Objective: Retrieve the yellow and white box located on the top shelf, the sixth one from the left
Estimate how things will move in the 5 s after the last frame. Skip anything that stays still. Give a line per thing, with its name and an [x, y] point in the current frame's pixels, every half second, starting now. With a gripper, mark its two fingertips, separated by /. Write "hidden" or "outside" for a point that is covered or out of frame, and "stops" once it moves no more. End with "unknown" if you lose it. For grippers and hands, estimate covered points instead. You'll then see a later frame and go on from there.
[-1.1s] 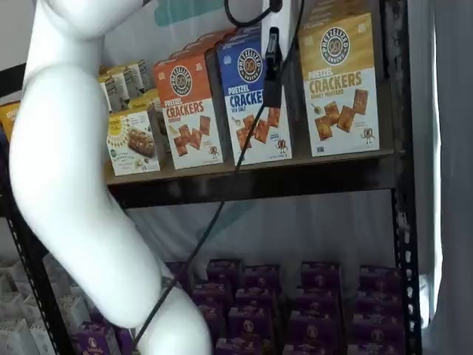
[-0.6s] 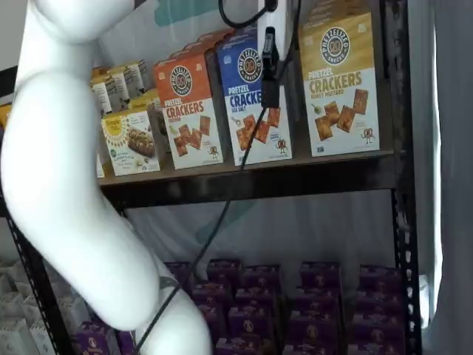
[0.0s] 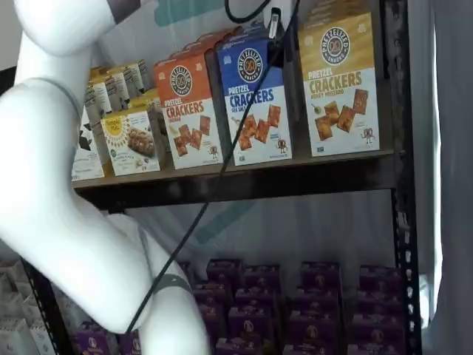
black two-finger gripper: [276, 67]/[281, 53] [290, 58]/[294, 45] [302, 55]/[305, 42] [310, 55]/[312, 42] [313, 53]/[315, 40] [316, 52]/[318, 39] [317, 55]/[319, 42] [318, 55]/[320, 43] [318, 56]/[320, 44] [317, 58]/[319, 46] [316, 59]/[319, 48]

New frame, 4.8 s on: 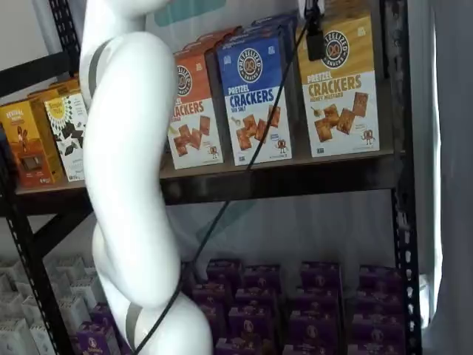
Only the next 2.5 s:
yellow and white pretzel crackers box: [339, 87] [339, 87] [338, 87] [338, 87] [336, 85] [327, 92]
black two-finger gripper: [316, 59]/[319, 47] [317, 59]/[319, 48] [317, 59]/[319, 49] [317, 58]/[319, 50] [314, 56]/[316, 48] [305, 62]/[307, 53]

